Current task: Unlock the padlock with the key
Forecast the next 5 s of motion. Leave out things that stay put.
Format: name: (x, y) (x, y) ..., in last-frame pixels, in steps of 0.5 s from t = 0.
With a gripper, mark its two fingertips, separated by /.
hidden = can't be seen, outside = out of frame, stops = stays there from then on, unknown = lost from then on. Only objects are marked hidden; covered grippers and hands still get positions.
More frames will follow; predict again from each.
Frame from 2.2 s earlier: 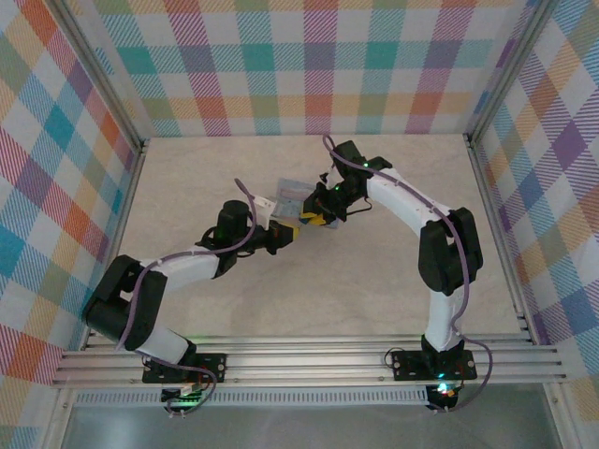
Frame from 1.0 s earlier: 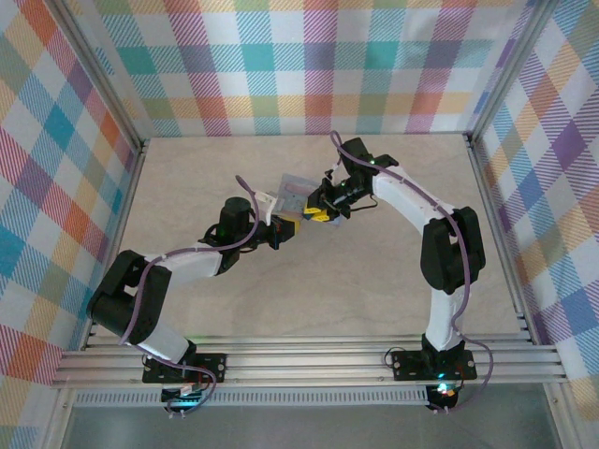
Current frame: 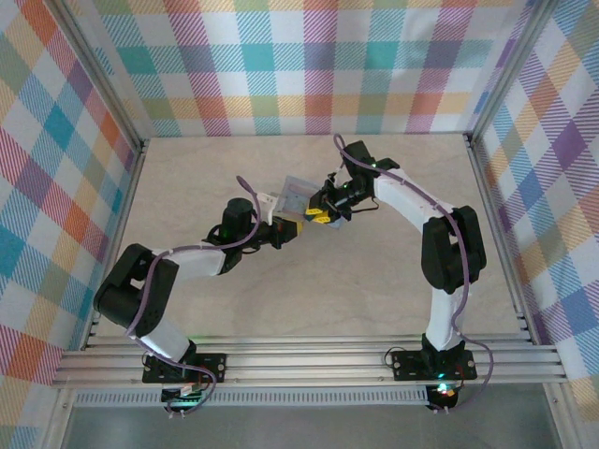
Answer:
light blue tin box: (313, 203) (315, 200) (315, 201) (317, 201) (320, 199) (323, 201) (325, 205) (325, 207) (319, 206) (311, 207) (304, 207)
small blue padlock: (310, 217) (312, 215) (314, 216) (316, 214) (319, 213) (321, 214) (321, 216) (321, 218) (317, 221) (311, 227) (304, 233)
small metal key: (303, 223) (305, 220) (308, 221) (309, 220) (313, 218) (315, 219) (315, 222) (315, 221) (315, 210) (301, 215) (286, 220)
robot's left gripper: (302, 225)/(302, 225) (304, 223)/(304, 223) (306, 222)/(306, 222) (307, 222)/(307, 222) (310, 219)/(310, 219) (315, 221)/(315, 221) (317, 226)/(317, 226) (314, 226)/(314, 226) (313, 209)/(313, 209) (309, 206)/(309, 206) (281, 216)/(281, 216)
robot's right gripper: (307, 214)/(311, 218) (309, 212)/(313, 216) (312, 211)/(316, 215) (313, 212)/(317, 216) (315, 210)/(319, 213) (319, 212)/(323, 215) (321, 216)/(326, 220) (318, 217)/(322, 221) (314, 219)/(317, 223) (312, 224)/(316, 228) (304, 232)/(308, 234)

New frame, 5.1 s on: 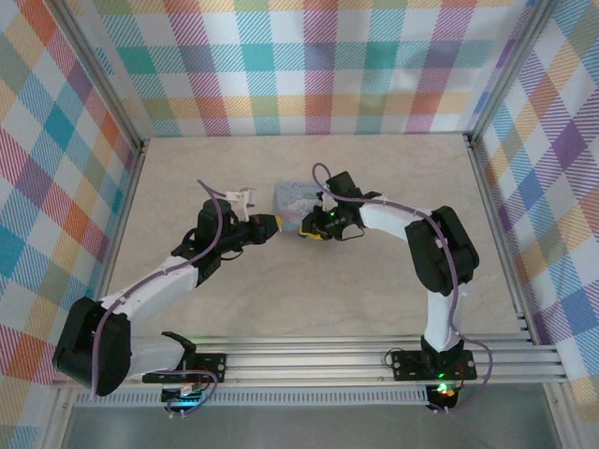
small metal key: (284, 221) (281, 218) (279, 215) (274, 212) (272, 210) (272, 211) (275, 209) (282, 201) (291, 209) (295, 219) (294, 217)
robot's left gripper: (279, 220)/(279, 220) (275, 224)/(275, 224) (274, 211)/(274, 211) (273, 207)/(273, 207) (270, 206)/(270, 205) (268, 206)/(268, 206) (268, 205)/(269, 205) (265, 207)/(268, 204) (263, 202)/(269, 205) (288, 215)/(291, 220) (292, 223)/(292, 224)
robot's right gripper: (302, 233)/(307, 235) (306, 241)/(316, 246) (292, 212)/(297, 214) (275, 212)/(278, 214) (275, 209)/(279, 212) (275, 211)/(281, 215) (274, 211)/(279, 214) (277, 210)/(278, 210) (298, 208)/(299, 208) (299, 222)/(299, 222) (300, 224)/(300, 224)

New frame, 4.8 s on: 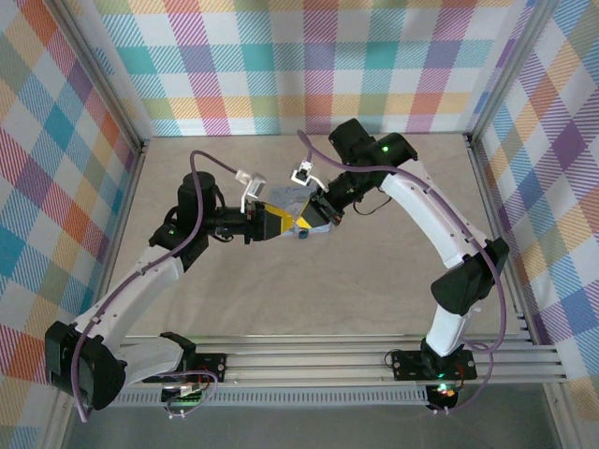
small metal key: (294, 222) (294, 209) (293, 196) (291, 189) (287, 187) (289, 185) (296, 196) (297, 197) (298, 198) (298, 200) (298, 207)
robot's left gripper: (291, 219)/(293, 223) (293, 223)/(293, 223) (290, 217)/(290, 217) (285, 195)/(285, 195) (285, 192)/(285, 192) (280, 191)/(284, 193) (293, 193)/(295, 194) (297, 195)/(297, 196) (297, 202)/(298, 202) (297, 203)/(298, 204) (295, 208)/(295, 208)
robot's right gripper: (300, 224)/(300, 223) (301, 225)/(301, 224) (310, 188)/(315, 186) (291, 186)/(294, 188) (288, 186)/(288, 186) (296, 181)/(296, 181) (300, 197)/(300, 197) (299, 200)/(299, 199) (298, 196)/(298, 196) (297, 196)/(298, 196) (296, 196)/(305, 193)

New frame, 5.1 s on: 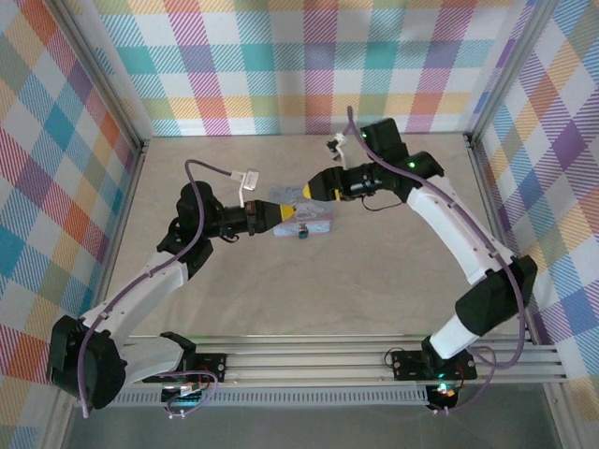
light blue tin box: (300, 210) (300, 210) (300, 209) (300, 208) (300, 207) (307, 207) (319, 208) stops
small blue padlock: (302, 233) (302, 233) hidden hidden hidden hidden (324, 231) (318, 227) (314, 225) stops
small metal key: (298, 209) (280, 224) (274, 229) (268, 235) (265, 239) (271, 239) (284, 238) (297, 236) (303, 230) stops
robot's left gripper: (291, 210)/(291, 210) (275, 228)/(275, 228) (262, 241)/(263, 241) (262, 241)/(262, 241) (261, 243)/(261, 243) (264, 244)/(264, 244) (279, 241)/(279, 241) (293, 243)/(293, 243) (300, 233)/(300, 233) (301, 233)/(301, 233) (303, 236)/(303, 236)
robot's right gripper: (305, 193)/(316, 193) (298, 224)/(315, 224) (295, 235)/(311, 233) (298, 237)/(313, 236) (296, 232)/(307, 231) (306, 230)/(312, 229) (324, 225)/(329, 226) (312, 217)/(318, 219) (312, 223)/(318, 226) stops

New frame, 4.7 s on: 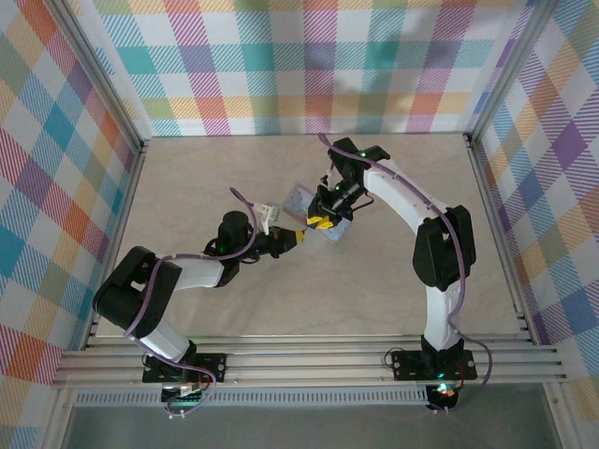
light blue tin box: (316, 212) (315, 211) (317, 211) (318, 211) (318, 211) (317, 211) (318, 214) (320, 220) (319, 223) (314, 224) (310, 226)
small blue padlock: (313, 224) (312, 224) (312, 222) (313, 222) (313, 223) (313, 223) (315, 226) (318, 231) (316, 234) (310, 238) (308, 240)
small metal key: (305, 230) (306, 231) (307, 228) (309, 227) (310, 228) (311, 228) (313, 230) (314, 235) (314, 237) (307, 240) (305, 243)
robot's left gripper: (302, 234)/(302, 234) (303, 236)/(303, 236) (304, 232)/(304, 232) (308, 233)/(308, 233) (310, 232)/(310, 232) (310, 231)/(310, 231) (310, 233)/(310, 233) (314, 239)/(314, 239) (312, 242)/(312, 242) (304, 246)/(304, 246) (302, 247)/(302, 247)
robot's right gripper: (311, 222)/(316, 225) (310, 221)/(316, 224) (309, 220)/(315, 223) (310, 220)/(315, 223) (311, 221)/(316, 224) (311, 221)/(316, 224) (311, 225)/(316, 228) (314, 229)/(319, 232) (309, 232)/(319, 237) (303, 237)/(311, 240) (298, 239)/(311, 244)

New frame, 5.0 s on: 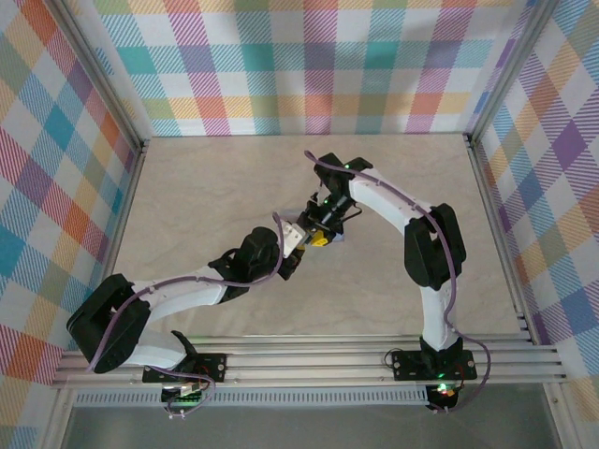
small blue padlock: (308, 240) (308, 247) (308, 247) hidden hidden hidden hidden hidden (318, 243) stops
small metal key: (305, 243) (305, 250) (306, 251) hidden (321, 262) (322, 261) (323, 261) (323, 261) (324, 261) (325, 262) (320, 255)
robot's left gripper: (302, 247)/(302, 247) (302, 249)/(302, 249) (303, 253)/(303, 253) (304, 256)/(306, 258) (294, 261)/(300, 266) (287, 263)/(294, 267) (283, 265)/(289, 269) (284, 267)/(289, 270) stops
robot's right gripper: (299, 238)/(311, 244) (294, 243)/(309, 250) (303, 247)/(307, 249) (306, 251)/(310, 252) (315, 254)/(319, 255) (317, 253)/(320, 253) (318, 253)/(323, 253) (319, 252)/(325, 252) (322, 253)/(327, 253) (326, 255)/(328, 255) (325, 244)/(326, 244)

